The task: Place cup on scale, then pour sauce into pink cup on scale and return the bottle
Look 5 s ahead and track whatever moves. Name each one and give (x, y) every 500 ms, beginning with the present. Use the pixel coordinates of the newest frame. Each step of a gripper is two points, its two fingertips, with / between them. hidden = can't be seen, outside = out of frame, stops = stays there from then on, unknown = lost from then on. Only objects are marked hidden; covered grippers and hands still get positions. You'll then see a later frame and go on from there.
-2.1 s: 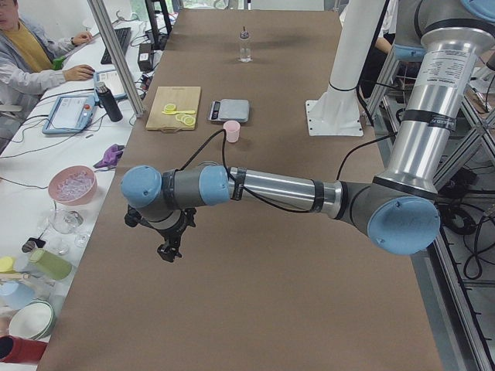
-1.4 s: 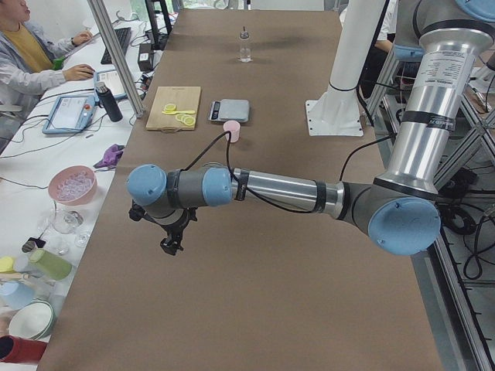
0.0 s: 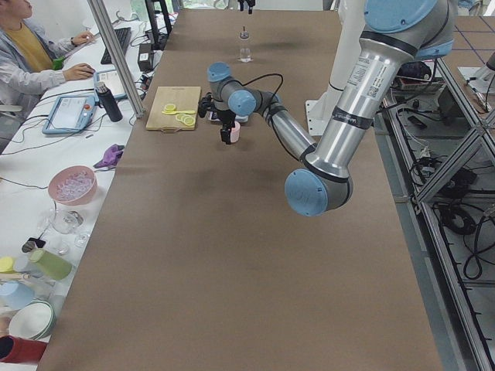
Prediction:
pink cup: (231, 131) (231, 131) (232, 132) (232, 132) (233, 130) (233, 123) (231, 113) (230, 104) stops
robot's left gripper: (229, 143)/(233, 128) (233, 139)/(236, 124) (230, 139)/(233, 125) (232, 141)/(234, 129) (234, 138)/(234, 133) (231, 122)/(231, 121) (225, 102)/(225, 102) (230, 103)/(230, 102) (234, 103)/(234, 102) (233, 104)/(233, 101) (227, 103)/(228, 89)

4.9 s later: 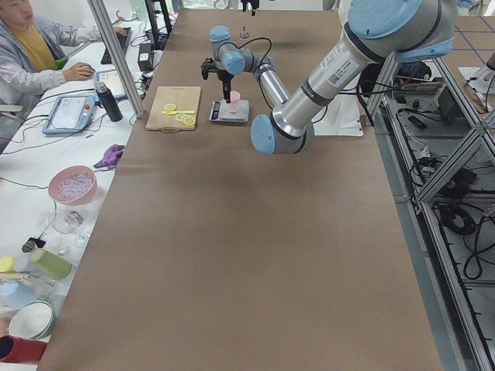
robot's left gripper: (228, 103)/(229, 93) (227, 103)/(227, 89) (223, 102)/(222, 88) (217, 103)/(218, 89) (215, 105)/(217, 91) (214, 105)/(215, 91) stops
robot's right gripper: (253, 16)/(245, 12) (255, 20)/(246, 17) (256, 25)/(247, 22) (257, 24)/(246, 21) (256, 25)/(247, 23) (253, 26)/(245, 23) (253, 32)/(244, 28) (255, 39)/(246, 36) (257, 43)/(248, 40) (254, 46)/(245, 43) (252, 48)/(243, 44)

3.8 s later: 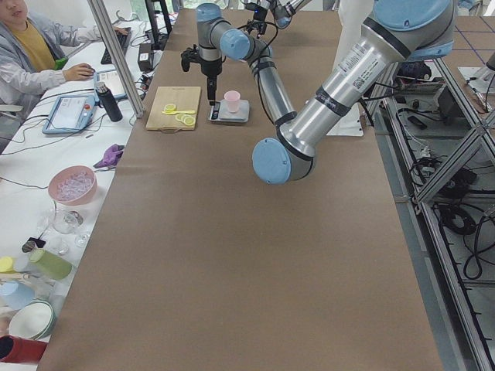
robot's right gripper: (256, 41)/(247, 39) (255, 45)/(246, 42) (253, 47)/(244, 43) (250, 49)/(242, 46) (249, 49)/(240, 46) (248, 50)/(239, 47) (248, 51)/(240, 48) (249, 53)/(240, 50) (247, 54)/(240, 51) (245, 54)/(238, 52) (239, 54)/(232, 51)

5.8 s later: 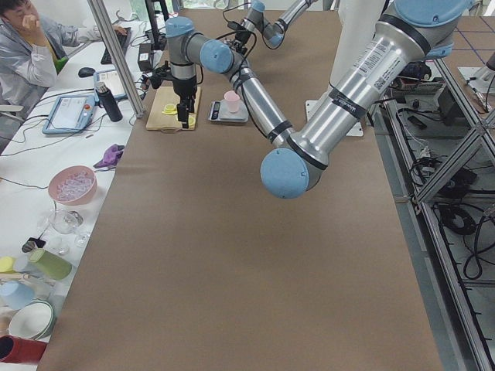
clear glass sauce bottle: (236, 53) (236, 61) (236, 66) (236, 71) (235, 76) (235, 76) (234, 73) (233, 71) (232, 70) stops
robot's left gripper: (186, 128)/(192, 114) (178, 148)/(186, 133) (170, 166)/(179, 149) (167, 188)/(177, 168) (169, 193)/(179, 173) (169, 193)/(179, 173) (169, 193)/(179, 173) (171, 194)/(181, 173) (173, 195)/(183, 174) stops
robot's right gripper: (232, 63)/(226, 59) (237, 68)/(229, 62) (241, 78)/(233, 71) (243, 83)/(235, 75) (240, 86)/(233, 78) (241, 84)/(233, 76) (240, 78)/(231, 70) (239, 73)/(230, 66) (238, 73)/(228, 66) (237, 71)/(227, 65) (235, 69)/(225, 64)

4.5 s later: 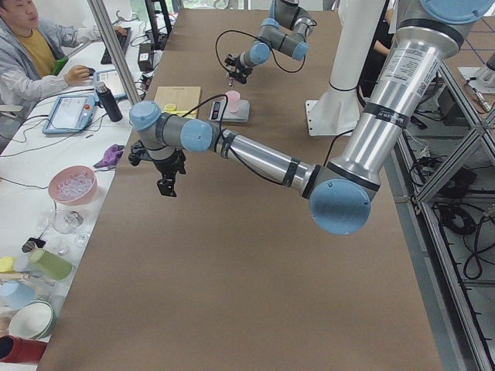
clear glass sauce bottle: (230, 69) (230, 68) (230, 67) (230, 66) (230, 67) (230, 67) (231, 56) (232, 45) stops
robot's right gripper: (237, 71)/(227, 65) (236, 69)/(225, 64) (234, 68)/(224, 64) (234, 66)/(223, 63) (234, 67)/(224, 62) (238, 72)/(229, 64) (235, 60)/(227, 51) (233, 51)/(227, 43) stops

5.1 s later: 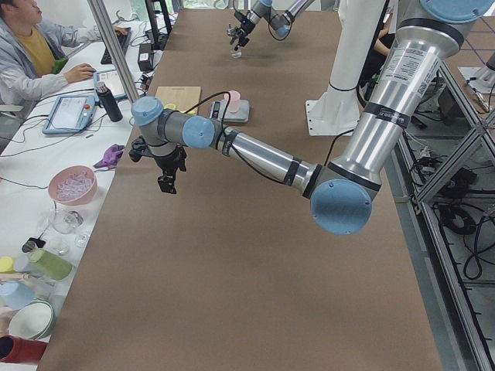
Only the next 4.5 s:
robot's left gripper: (174, 193)/(183, 172) (174, 192)/(183, 171) (173, 191)/(183, 170) (173, 189)/(183, 169) (174, 187)/(183, 167) (173, 192)/(183, 172) (162, 220)/(176, 199) (166, 264)/(180, 238) (172, 273)/(181, 245) (176, 268)/(182, 240)
robot's right gripper: (234, 50)/(230, 45) (236, 51)/(232, 46) (238, 52)/(233, 47) (243, 50)/(236, 43) (254, 42)/(247, 36) (252, 31)/(247, 25) (234, 19)/(232, 13) (233, 9)/(231, 3) (238, 6)/outside (241, 5)/outside

